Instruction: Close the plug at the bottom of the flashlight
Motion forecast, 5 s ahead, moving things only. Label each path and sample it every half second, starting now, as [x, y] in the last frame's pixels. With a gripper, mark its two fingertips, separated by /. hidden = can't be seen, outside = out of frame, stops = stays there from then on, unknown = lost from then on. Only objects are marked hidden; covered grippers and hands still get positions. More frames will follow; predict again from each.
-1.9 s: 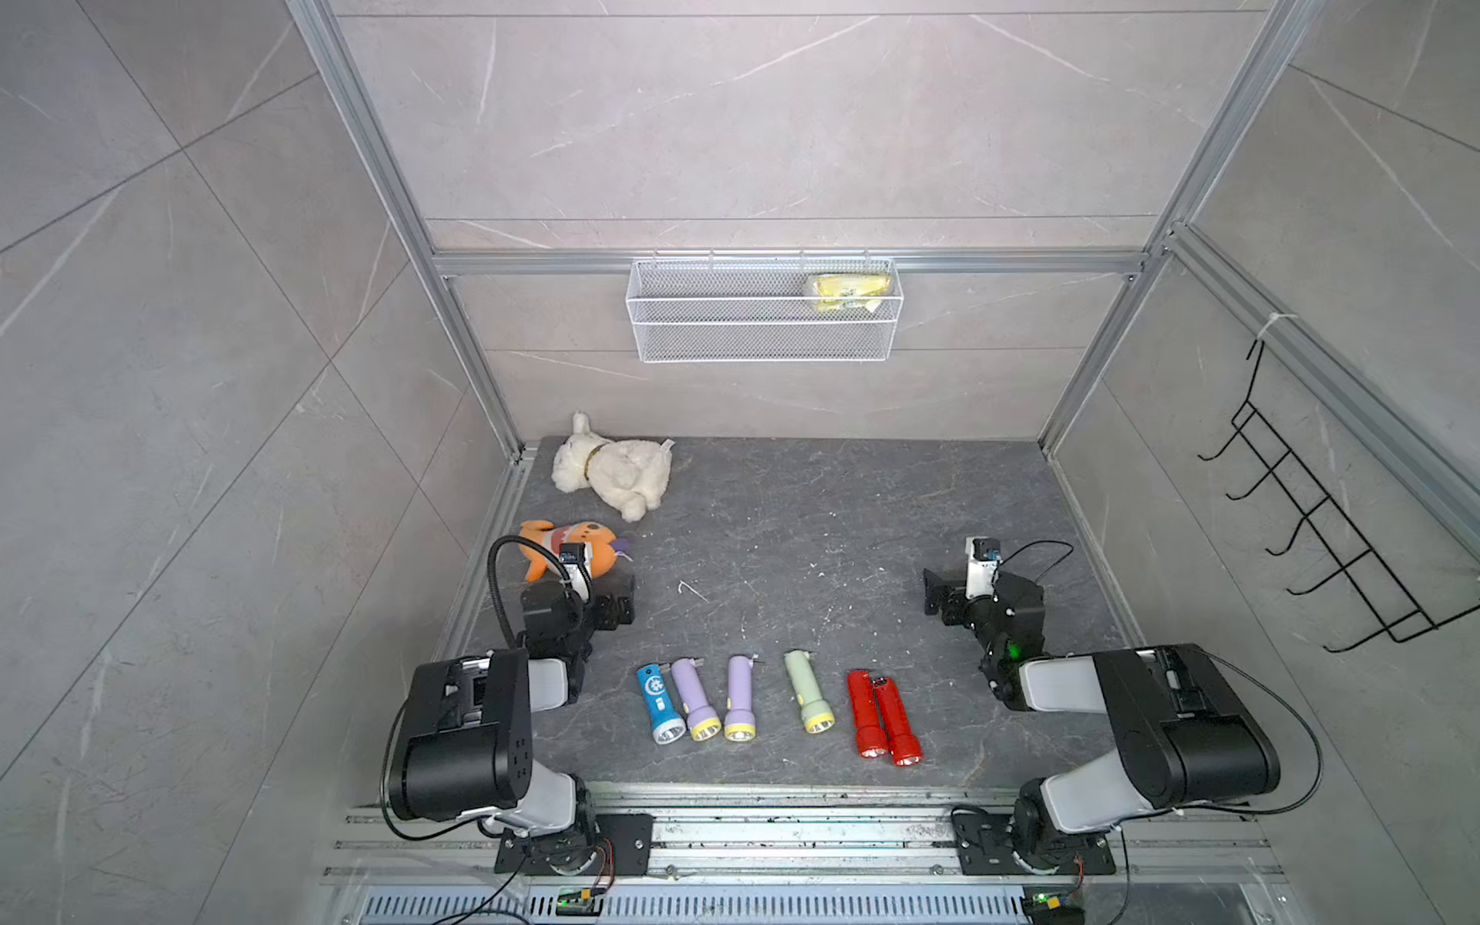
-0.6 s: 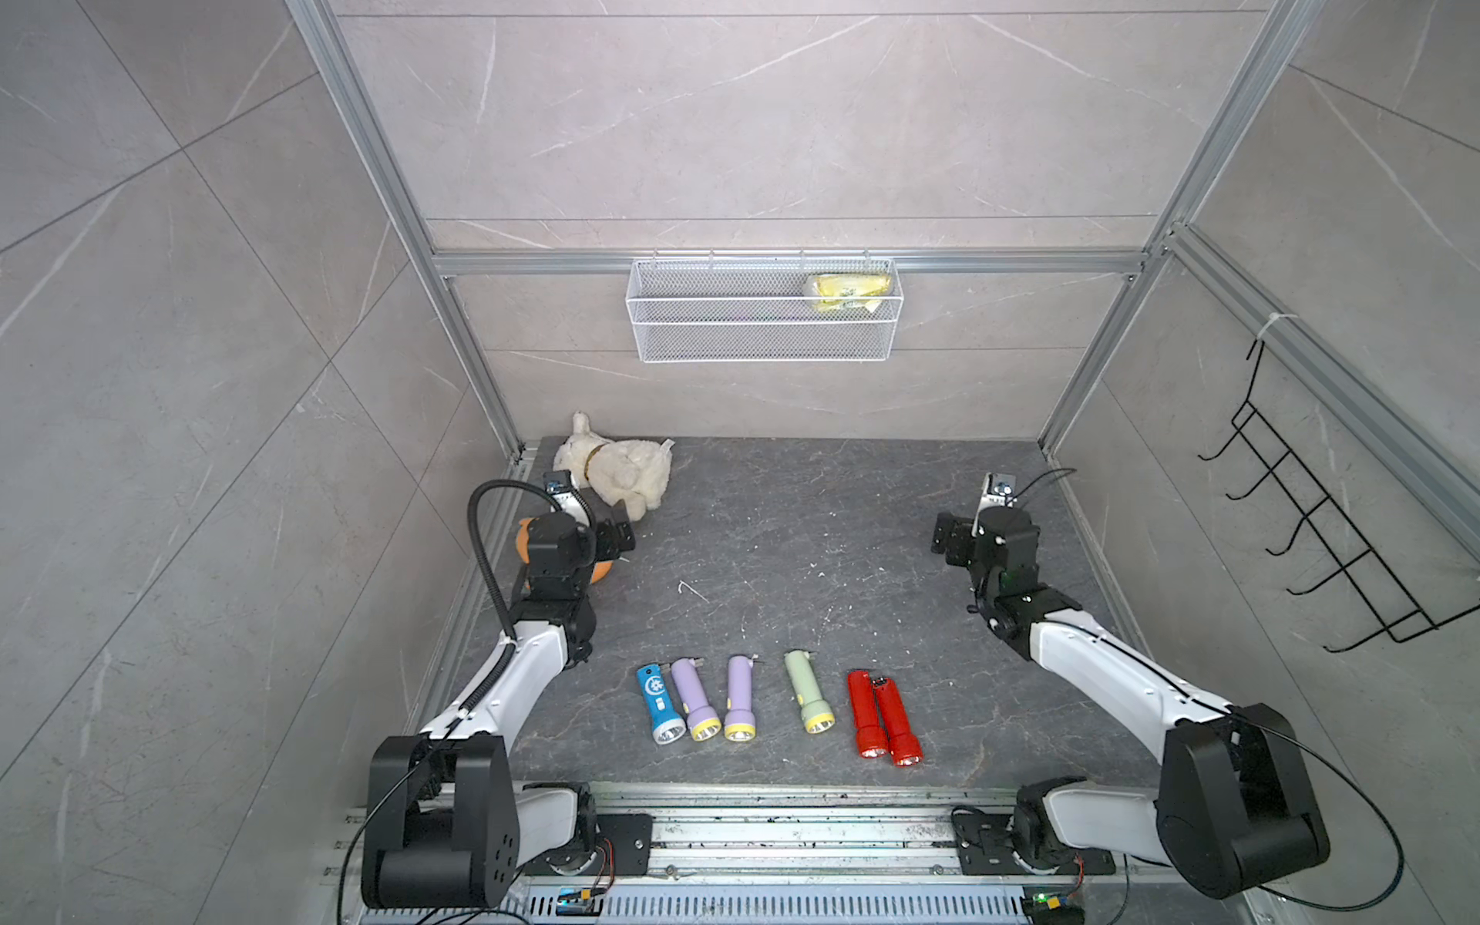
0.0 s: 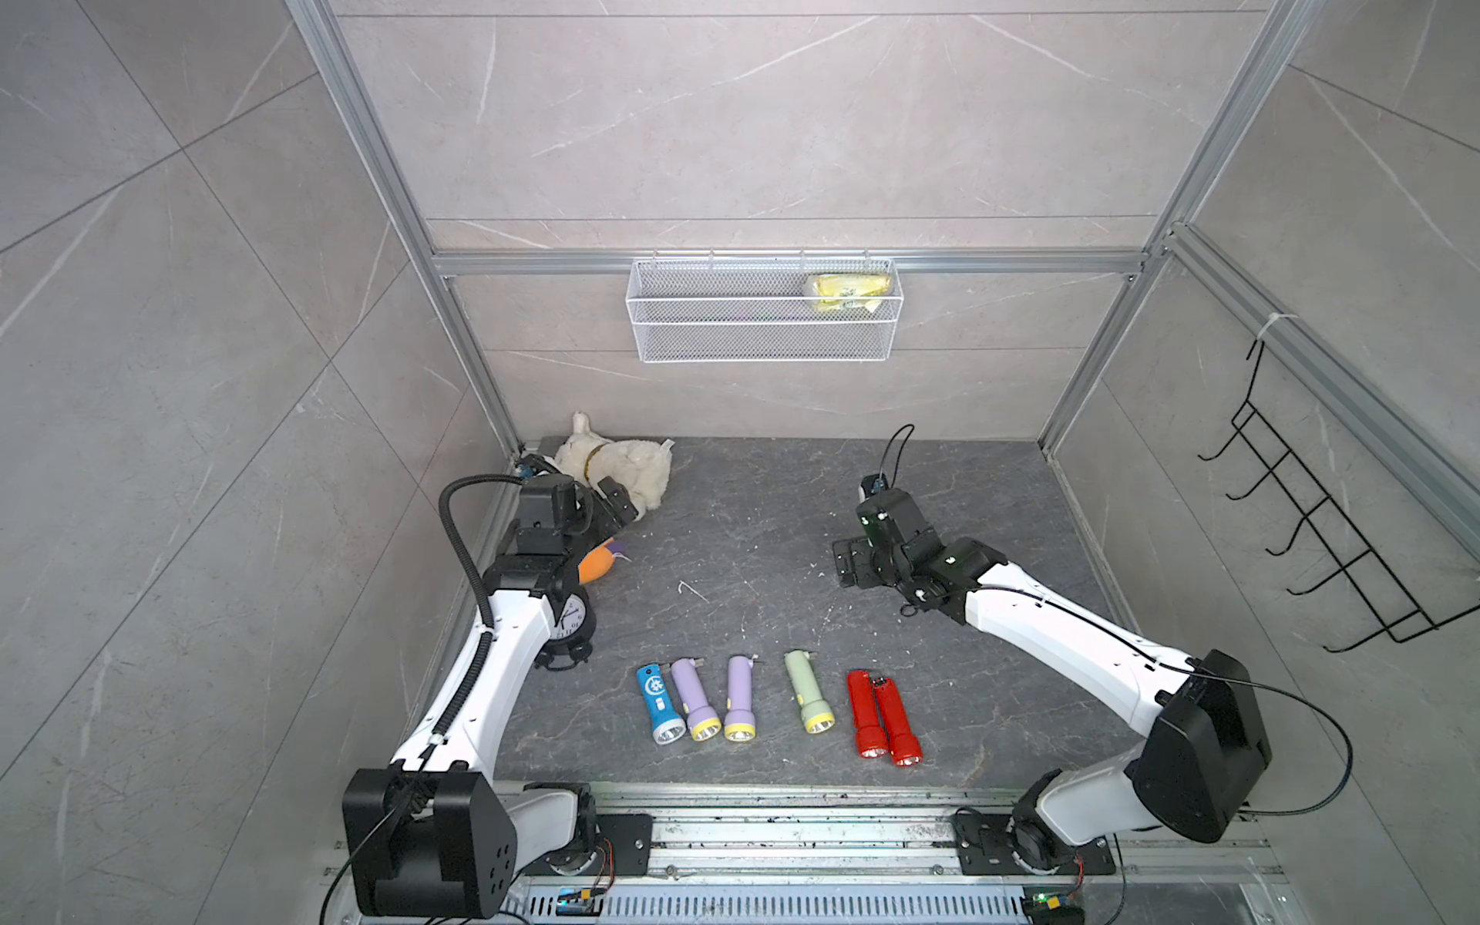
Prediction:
blue flashlight: [659, 703] [659, 703] hidden [659, 703] [659, 703] [659, 703] [669, 693] [719, 640] [769, 588] [779, 539] [763, 493]
robot's left gripper: [577, 523]/[624, 493] [656, 685]/[690, 661] [642, 751]/[681, 720] [642, 740]/[673, 710] [636, 740]/[669, 710] [623, 726]/[661, 696] [639, 709]/[658, 696] [684, 609]/[706, 604] [778, 561]/[794, 571] [783, 529]/[798, 541] [763, 444]/[777, 459]
robot's right gripper: [843, 552]/[900, 539] [804, 579]/[851, 561] [809, 593]/[855, 574] [809, 594]/[855, 575] [808, 597]/[855, 577] [807, 600]/[856, 579] [808, 598]/[858, 578] [814, 590]/[863, 573] [852, 551]/[899, 544] [852, 548]/[898, 544] [853, 529]/[898, 525]

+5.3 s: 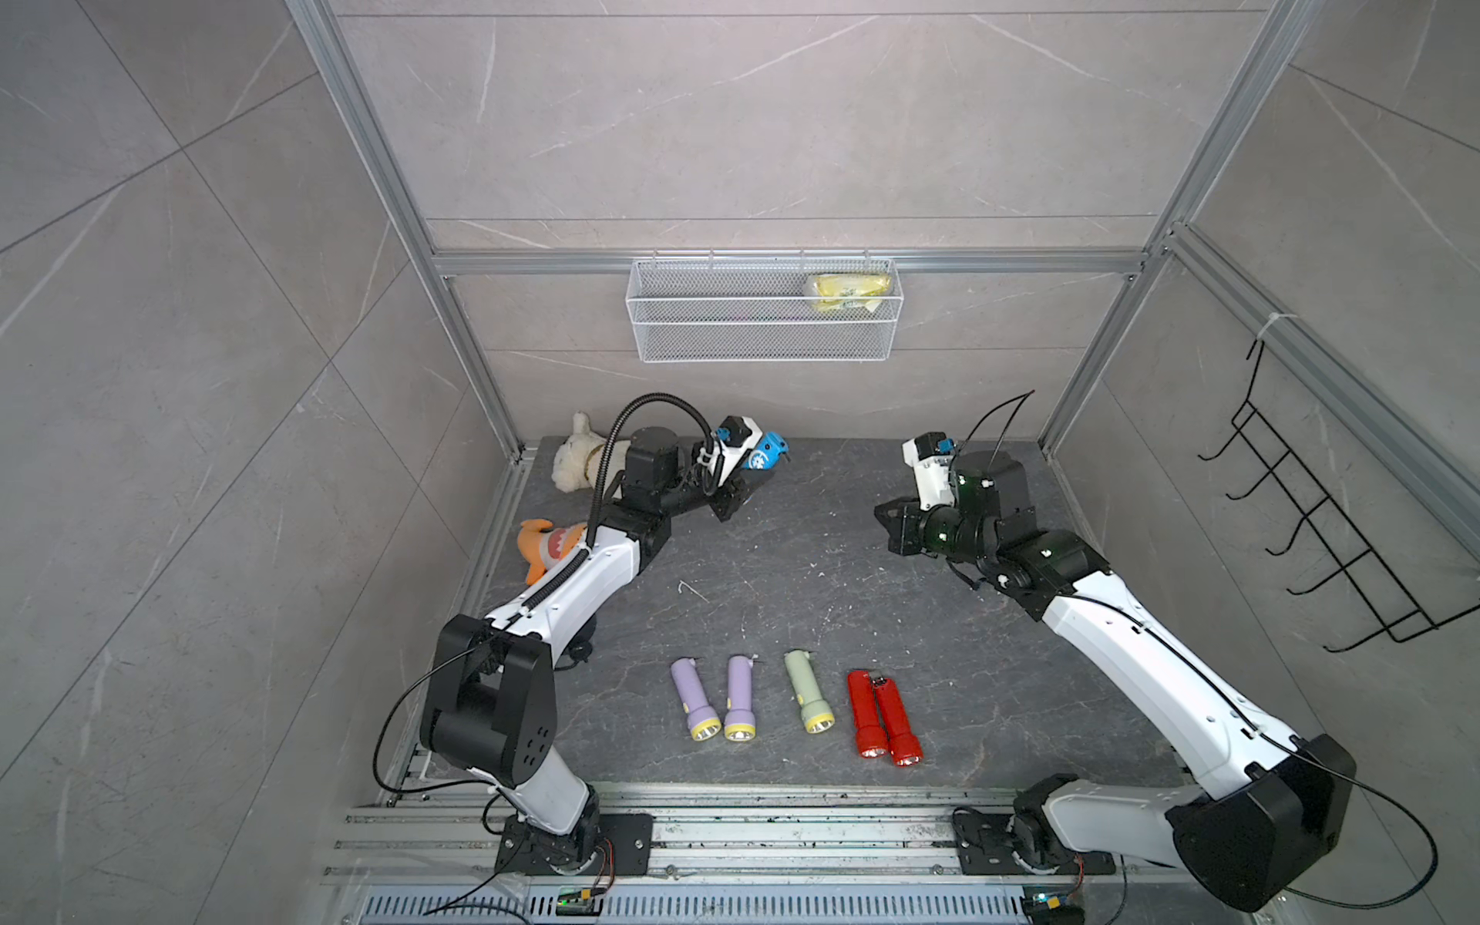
blue flashlight: [754, 465] [766, 493] [779, 522] [787, 535] [789, 526] stops
robot's left gripper: [759, 455]/[771, 473] [764, 497]/[773, 519] [787, 519]/[792, 544] [807, 531]/[801, 559] [810, 516]/[802, 537] stops
robot's right gripper: [876, 510]/[878, 510] [828, 489]/[853, 484] [800, 515]/[825, 503] [838, 520]/[861, 496] [848, 490]/[856, 461] [806, 495]/[814, 473] [804, 500]/[811, 479] [811, 491]/[818, 472] [809, 495]/[813, 476] stops

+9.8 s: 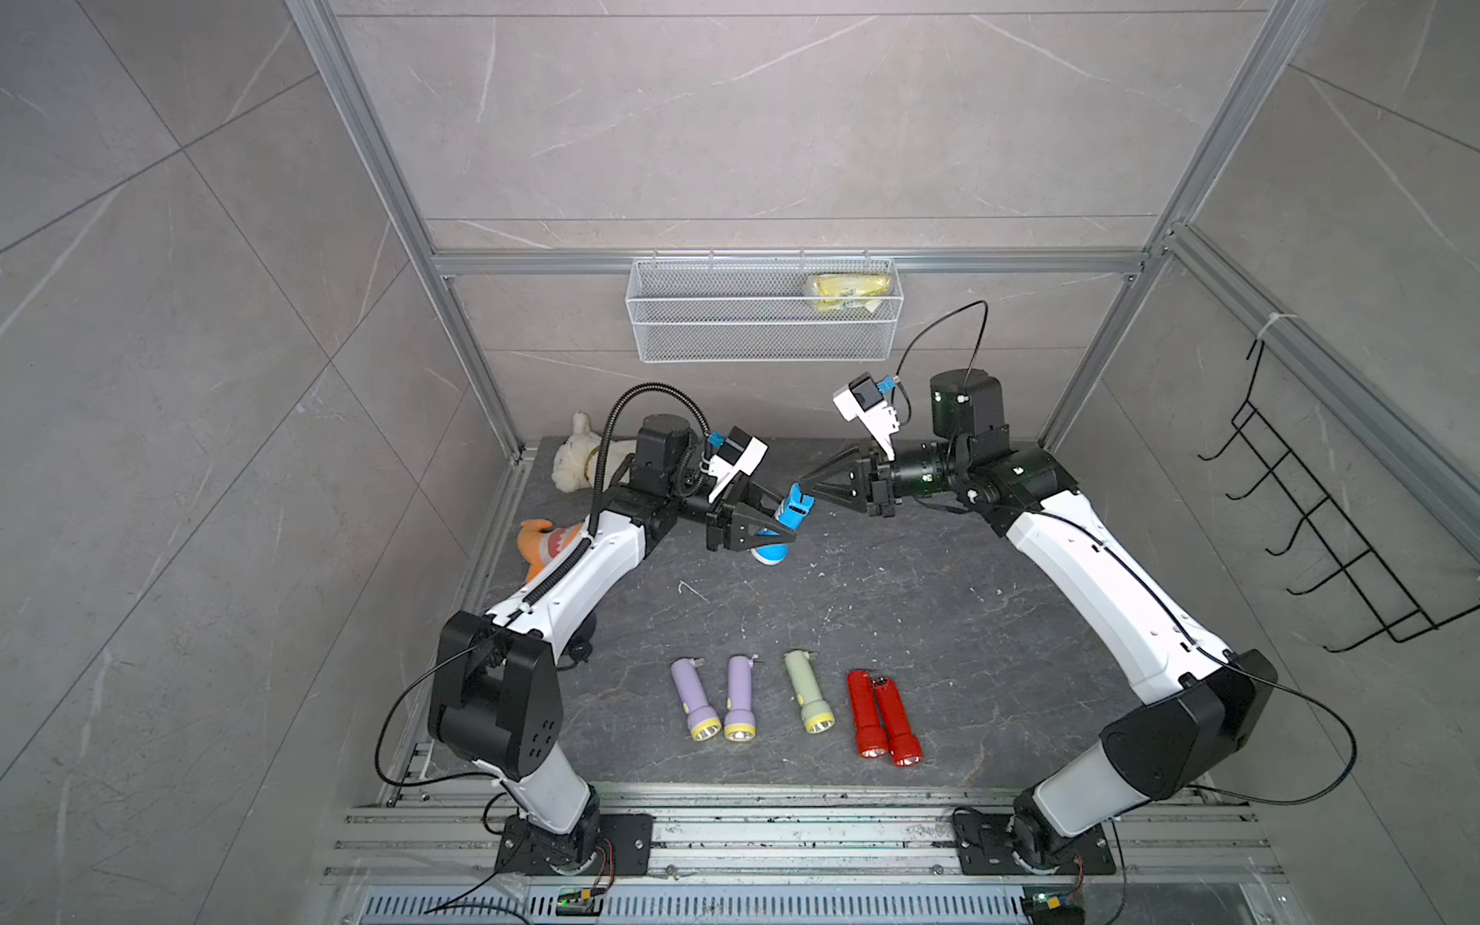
blue flashlight: [782, 523] [779, 523] [763, 479] [742, 521] [712, 552] stops
robot's left gripper: [798, 522]/[790, 543] [797, 523]/[788, 543] [775, 476]/[777, 492] [745, 510]/[758, 512] [705, 560]/[722, 557] [677, 555]/[725, 547] [703, 559]/[756, 555] [751, 600]/[786, 579] [608, 600]/[657, 568] [668, 650]/[716, 617] [664, 701]/[715, 669]
robot's right gripper: [800, 488]/[801, 484] [798, 488]/[799, 478] [845, 463]/[852, 453] [841, 474]/[848, 467] [837, 475]/[843, 469] [837, 475]/[843, 469] [807, 505]/[817, 498] [796, 529]/[807, 521] stops

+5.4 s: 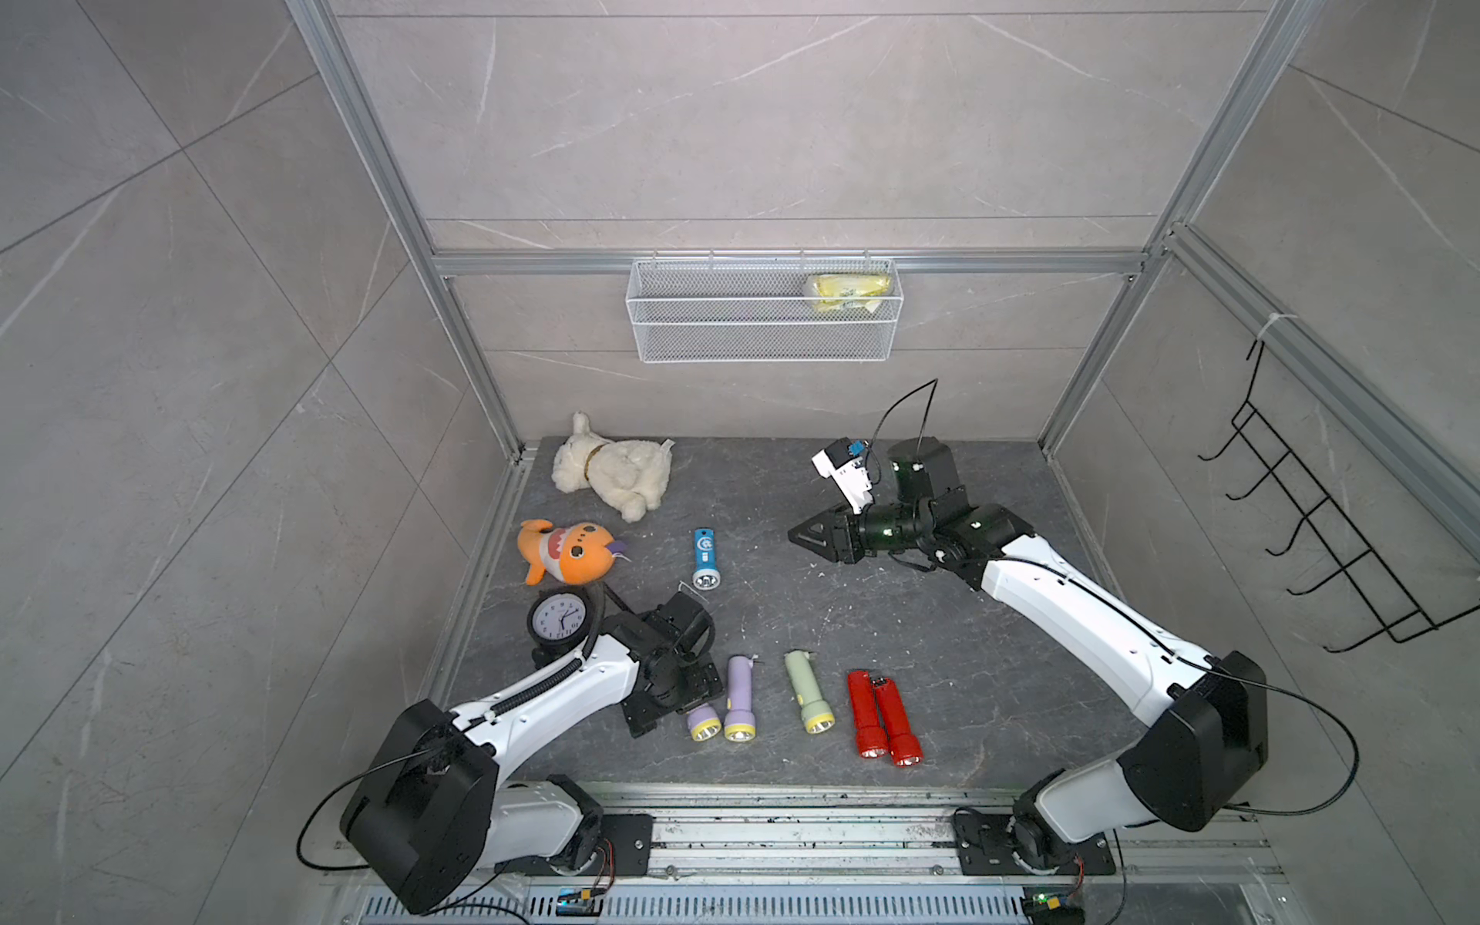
purple flashlight with yellow rim: [696, 698] [692, 694] [691, 663] [711, 580] [731, 544] [742, 522] [742, 522] [741, 527] stops
robot's left gripper: [656, 722]/[710, 696] [673, 714]/[702, 702] [669, 682]/[692, 678] [701, 562]/[720, 576] [742, 510]/[752, 533] [747, 515]/[756, 539] [748, 516]/[755, 540] [748, 521]/[754, 545] stops
robot's right gripper: [789, 535]/[799, 529] [788, 537]/[798, 531] [785, 541]/[795, 536] [811, 516]/[821, 513] [795, 502]/[800, 500] [790, 502]/[794, 499] [789, 487]/[791, 482] [773, 513]/[774, 504] stops

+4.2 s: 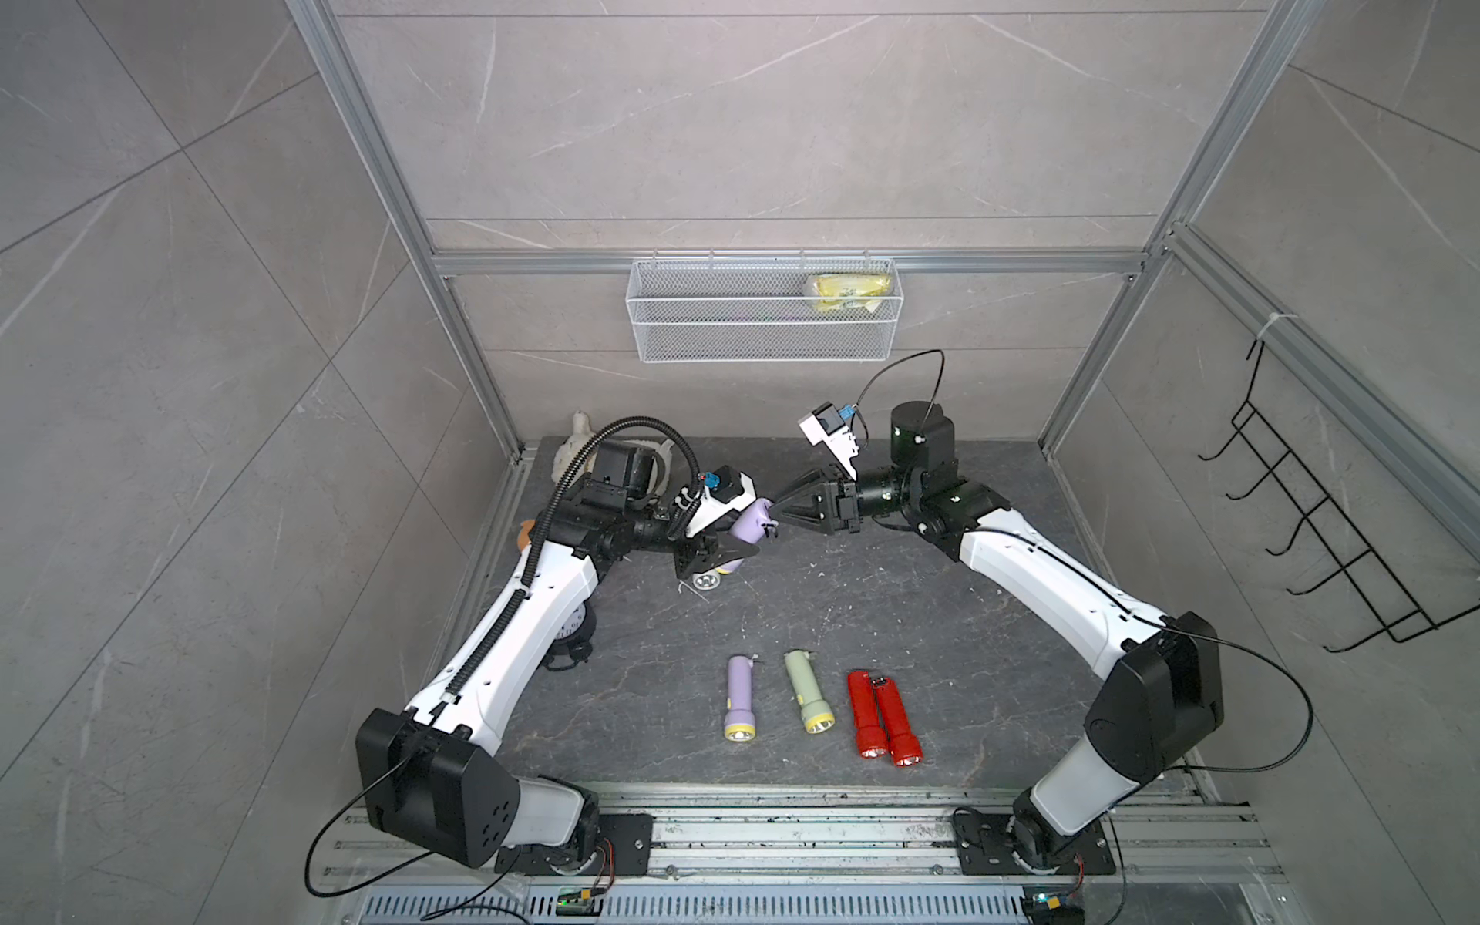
purple flashlight with yellow rim: [740, 534] [739, 536] [738, 538] [738, 539] [738, 540] [740, 546] [742, 550] [741, 557] stops
robot's left gripper: [750, 528]/[754, 552] [751, 530]/[755, 554] [748, 531]/[752, 555] [749, 532]/[752, 555] [748, 535]/[750, 558] [748, 543]/[750, 566] [748, 546]/[750, 569] [749, 558]/[749, 580] stops
robot's right gripper: [769, 513]/[767, 505] [769, 512]/[766, 503] [768, 520]/[764, 512] [767, 518]/[762, 510] [761, 514]/[756, 508] [753, 493]/[746, 491] [766, 483]/[767, 476] [763, 532]/[764, 519] [763, 536]/[762, 522] [770, 521]/[767, 509] [768, 539]/[764, 528]

